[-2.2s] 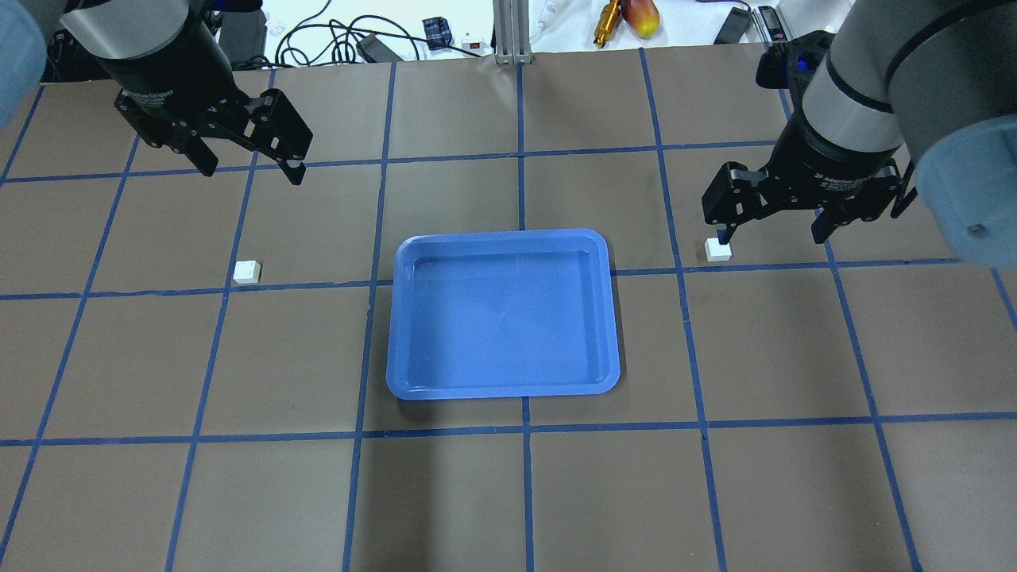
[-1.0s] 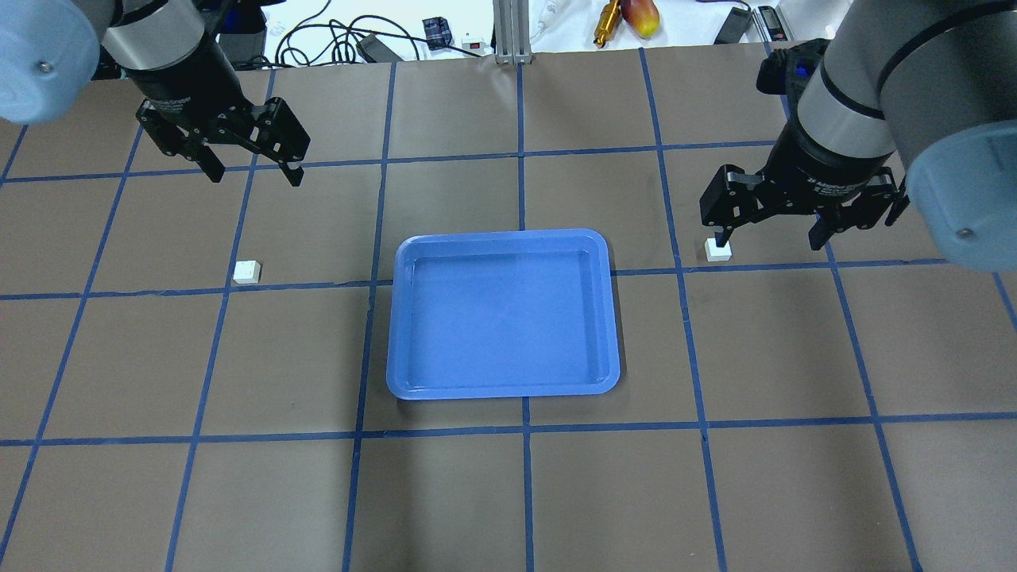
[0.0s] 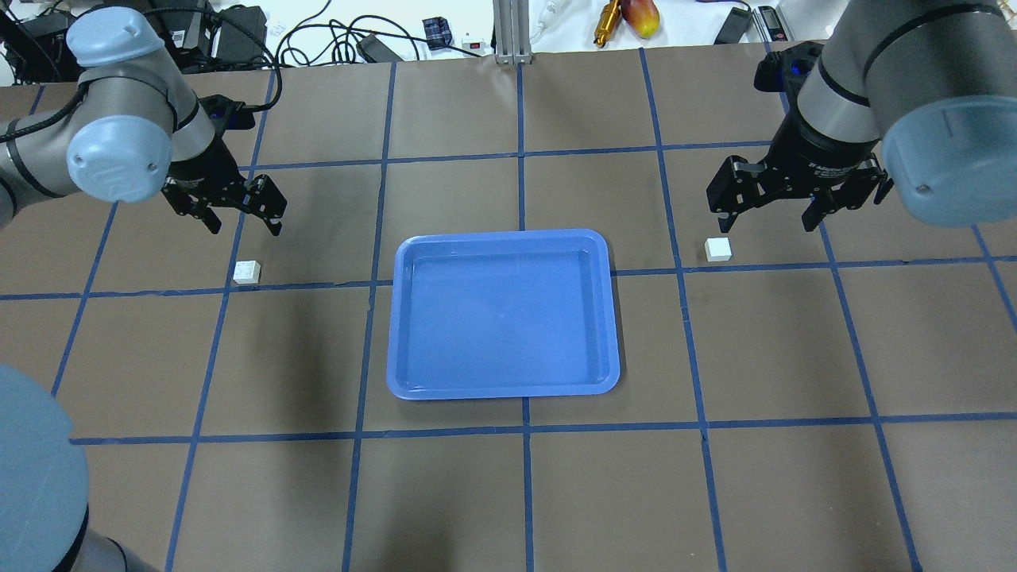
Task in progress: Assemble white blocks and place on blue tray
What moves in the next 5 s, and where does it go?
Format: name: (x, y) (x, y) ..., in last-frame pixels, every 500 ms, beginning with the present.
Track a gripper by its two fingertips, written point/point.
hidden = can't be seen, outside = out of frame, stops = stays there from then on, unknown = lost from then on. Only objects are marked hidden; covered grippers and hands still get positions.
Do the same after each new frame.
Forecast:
small white block: (246, 272) (246, 272) (246, 272) (246, 272) (246, 272) (246, 272) (247, 270) (263, 262) (310, 265) (378, 278) (446, 292)
robot's left gripper: (222, 229)/(278, 231) (215, 244)/(267, 247) (225, 253)/(276, 255) (222, 266)/(273, 265) (220, 280)/(267, 277) (231, 279)/(268, 278) (242, 276)/(265, 274) (249, 267)/(269, 266) (303, 258)/(323, 258) (381, 273)/(402, 271) (443, 295)/(464, 292)
robot's right gripper: (724, 227)/(801, 227) (744, 210)/(804, 194) (765, 214)/(798, 181) (777, 232)/(786, 187) (768, 243)/(769, 199) (763, 250)/(758, 205) (751, 253)/(745, 208) (736, 251)/(730, 205) (734, 262)/(725, 217) (730, 271)/(721, 230) (727, 269)/(719, 236)

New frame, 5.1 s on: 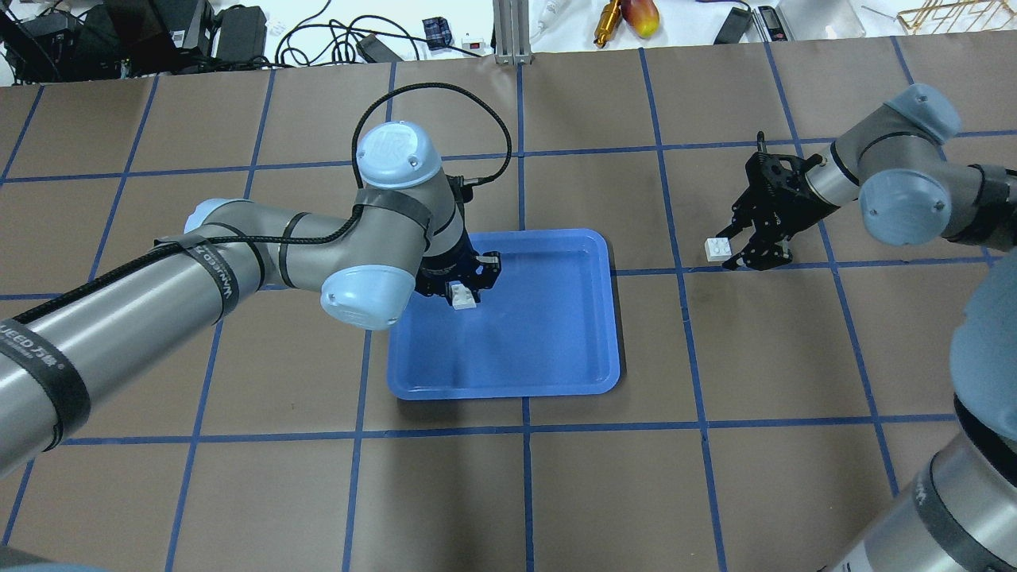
small white block: (462, 296) (491, 313) (499, 321) stops
small white block: (717, 249) (721, 251) (717, 244) (696, 242) (649, 251) (589, 269) (558, 290) (543, 301) (537, 308) (532, 314) (528, 319)
robot's left gripper: (454, 301)/(476, 298) (484, 319)/(505, 315) (489, 329)/(516, 325) (472, 316)/(523, 308) (435, 300)/(490, 289) (437, 318)/(471, 312) (461, 324)/(461, 324) (474, 330)/(474, 330) (483, 334)/(483, 334) stops
robot's right gripper: (725, 267)/(719, 239) (729, 264)/(725, 247) (730, 255)/(726, 237) (707, 247)/(704, 229) (663, 262)/(660, 244) (601, 281)/(598, 262) (561, 301)/(559, 282) (553, 312)/(551, 292) (543, 320)/(541, 301) (542, 325)/(540, 307) (534, 331)/(533, 312)

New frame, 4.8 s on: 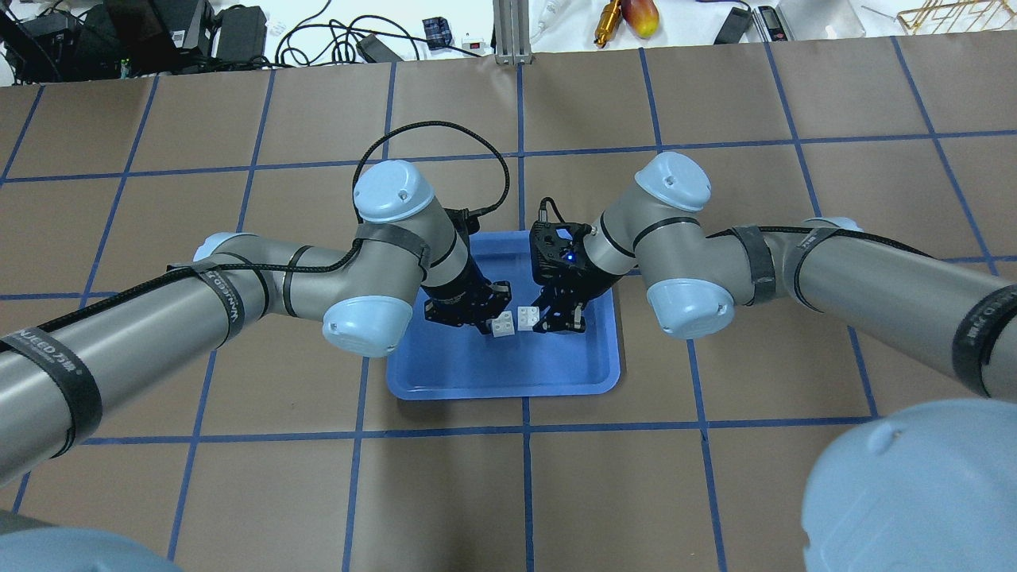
robot's left gripper: (487, 330)/(487, 330) (487, 330)/(488, 330) (487, 330)/(488, 330) (488, 331)/(488, 331) (488, 330)/(488, 330) (489, 330)/(489, 330) (490, 330)/(490, 330) (491, 329)/(491, 329) (495, 329)/(495, 329) (495, 318)/(495, 318) (464, 283)/(466, 282)
robot's right gripper: (537, 329)/(535, 311) (533, 332)/(532, 313) (534, 337)/(532, 318) (534, 341)/(533, 323) (533, 332)/(532, 314) (533, 335)/(532, 314) (531, 344)/(531, 311) (532, 339)/(539, 294) (555, 319)/(579, 276) (600, 282)/(651, 261) (644, 234)/(711, 232)

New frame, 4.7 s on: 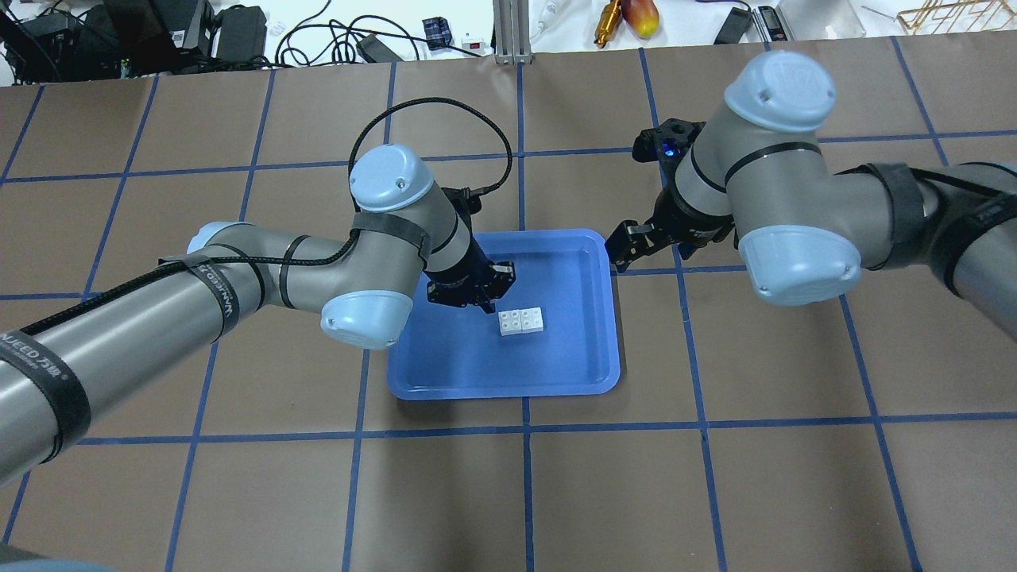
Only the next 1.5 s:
robot's left gripper: (490, 308)/(491, 308) (424, 260)/(429, 260) (301, 210)/(321, 210) (224, 196)/(301, 195)
robot's right gripper: (618, 267)/(677, 255) (676, 214)/(749, 216) (733, 205)/(820, 210) (739, 214)/(831, 221)

